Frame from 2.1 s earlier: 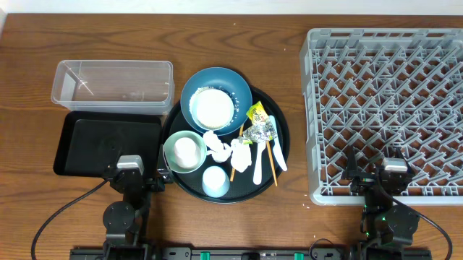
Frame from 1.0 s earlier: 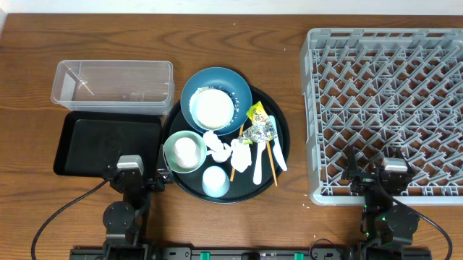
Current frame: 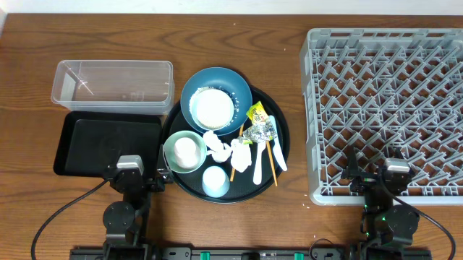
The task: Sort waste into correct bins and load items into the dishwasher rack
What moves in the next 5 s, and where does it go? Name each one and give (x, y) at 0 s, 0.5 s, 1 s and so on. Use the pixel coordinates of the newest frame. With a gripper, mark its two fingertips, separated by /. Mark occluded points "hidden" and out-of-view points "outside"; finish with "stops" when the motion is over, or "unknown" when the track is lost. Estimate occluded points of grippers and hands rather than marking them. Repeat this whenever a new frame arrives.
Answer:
crumpled white napkin: (241, 155) (241, 155) (241, 155) (241, 155) (241, 155) (241, 155) (241, 156) (241, 152) (241, 133) hidden (150, 95)
yellow and silver foil wrapper: (259, 124) (259, 124) (259, 124) (259, 124) (259, 124) (259, 124) (259, 124) (260, 122) (262, 114) stops
robot's left gripper: (122, 149)/(160, 147) (121, 150)/(160, 147) (132, 157)/(171, 154) (138, 150)/(176, 147) (192, 125)/(226, 132) (223, 138)/(253, 150) (230, 143)/(247, 150) (239, 145)/(240, 145) (225, 118)/(226, 118) (152, 72)/(153, 72) (134, 80)/(147, 77)

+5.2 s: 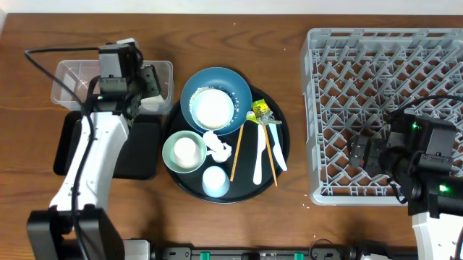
yellow and silver foil wrapper: (262, 114) (262, 114) (264, 114) (265, 113) (265, 112) (261, 105) (200, 68) (166, 74) (147, 90) stops
robot's left gripper: (135, 76)/(155, 73) (227, 93)/(247, 98) (246, 113)/(265, 119) (250, 116)/(268, 122) (255, 116)/(262, 118) (255, 118)/(256, 118) (202, 74)/(203, 74) (134, 79)/(135, 79) (132, 97)/(148, 93) (191, 120)/(210, 123) (200, 132)/(218, 136)

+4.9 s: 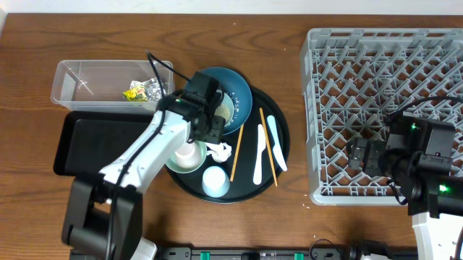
twisted white napkin: (217, 147) (217, 145) (216, 144) hidden (128, 90) (130, 89) hidden hidden (130, 89) stops
robot's left gripper: (200, 130)/(218, 134) (208, 135)/(211, 136) (209, 132)/(209, 132) (170, 87)/(171, 87) (115, 81)/(116, 80) (104, 85)/(121, 80) (147, 121)/(168, 118) (126, 144)/(155, 135) (84, 171)/(113, 144) stops
robot's right gripper: (349, 145)/(388, 151) (349, 145)/(388, 151) (349, 145)/(388, 151) (349, 145)/(388, 151) (349, 146)/(388, 151) (349, 146)/(388, 151) (349, 146)/(388, 152) (325, 145)/(361, 144) (250, 157)/(279, 139) (211, 177)/(236, 154) (198, 188)/(223, 163)

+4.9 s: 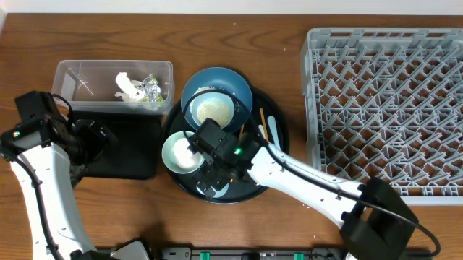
light blue cup: (214, 182) (215, 182) (216, 181) (217, 181) (217, 181) (218, 180) (233, 156) (342, 107) (405, 86) (453, 97) (451, 98)
robot's right gripper: (200, 185)/(225, 161) (198, 188)/(223, 163) (197, 184)/(222, 160) (201, 186)/(227, 161) (205, 182)/(223, 165) (209, 181)/(223, 167) (230, 152)/(247, 140) (343, 99)/(366, 100) (409, 80)/(431, 88) outside (462, 88)/outside

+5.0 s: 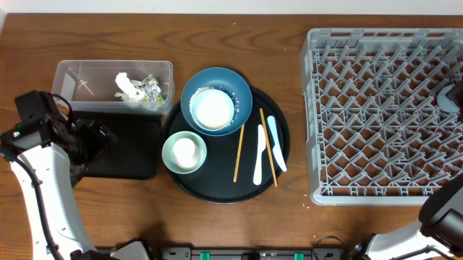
pale pink cup: (186, 152) (186, 152) (186, 152) (186, 152) (186, 152) (190, 157) (209, 175) (214, 176) (218, 178) (221, 177) (224, 171)
round black tray: (225, 143) (225, 143) (225, 143) (225, 143) (225, 143) (228, 145) (237, 149) stops
dark blue plate: (216, 101) (216, 101) (216, 101) (216, 101) (216, 101) (216, 104) (213, 115) (211, 117) (208, 119) stops
light blue bowl with rice: (213, 109) (213, 109) (213, 109) (213, 109) (213, 109) (214, 113) (213, 123) (213, 125) stops
mint green bowl: (184, 152) (184, 152) (184, 152) (184, 152) (184, 152) (189, 157) (208, 176) (212, 177) (217, 179) stops
wooden chopstick: (239, 149) (239, 149) (239, 149) (239, 149) (239, 149) (242, 150) (254, 149) (255, 147) (255, 145) (255, 144) hidden
wooden chopstick: (268, 147) (268, 147) (268, 147) (268, 147) (268, 147) (271, 145) (276, 136) (275, 131) (275, 126) stops
white plastic knife: (259, 155) (259, 155) (259, 155) (259, 155) (259, 155) (262, 154) (273, 145) (273, 141) (273, 137) stops
light blue plastic knife: (276, 143) (276, 143) (276, 143) (276, 143) (276, 143) (278, 144) hidden hidden (279, 116) stops
robot's right gripper: (462, 88)/outside (442, 83)/outside (333, 81)/(336, 81) (258, 148)/(258, 148) (263, 173)/(263, 173) (274, 179)/(274, 179) (291, 167)/(291, 167) (241, 169)/(261, 155) (215, 191)/(237, 167) (214, 184)/(232, 166) (219, 179)/(230, 168)

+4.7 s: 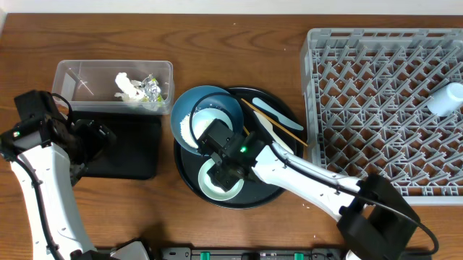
pale pink cup: (221, 176) (226, 168) (311, 106) (435, 97) hidden hidden (460, 122) stops
robot's right gripper: (217, 179)/(228, 168) (225, 170)/(237, 159) (305, 99)/(324, 95) (452, 83)/outside outside outside outside (365, 82)/(399, 93) (259, 132)/(286, 121) (228, 177)/(248, 163) (238, 174)/(240, 173)

